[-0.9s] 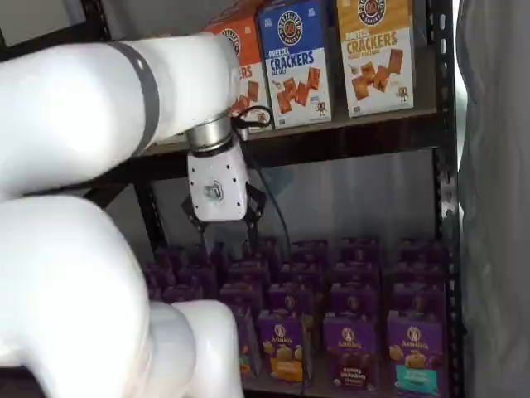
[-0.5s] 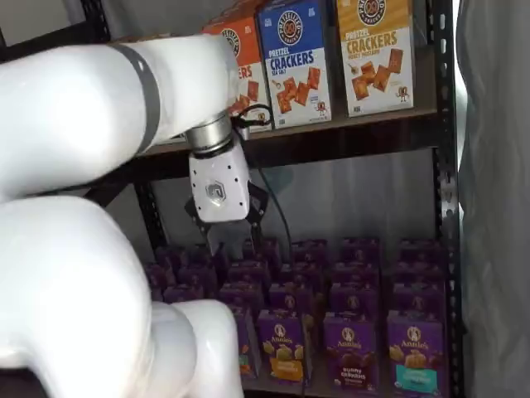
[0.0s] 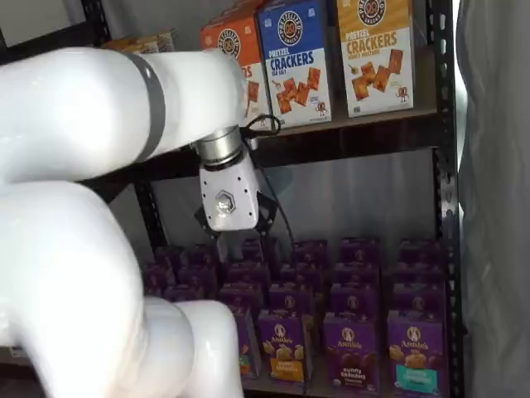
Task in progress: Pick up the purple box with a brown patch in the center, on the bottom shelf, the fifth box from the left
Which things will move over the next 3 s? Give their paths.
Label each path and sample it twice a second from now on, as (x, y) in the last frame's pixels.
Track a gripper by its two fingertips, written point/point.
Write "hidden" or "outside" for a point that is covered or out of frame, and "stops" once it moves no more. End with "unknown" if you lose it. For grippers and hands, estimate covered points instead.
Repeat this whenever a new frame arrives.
gripper: (226, 254)/(266, 252) (236, 269)/(275, 268) (251, 288)/(289, 289) (268, 306)/(304, 307) (281, 315)/(315, 315) (292, 323)/(325, 322) (303, 324)/(336, 323)

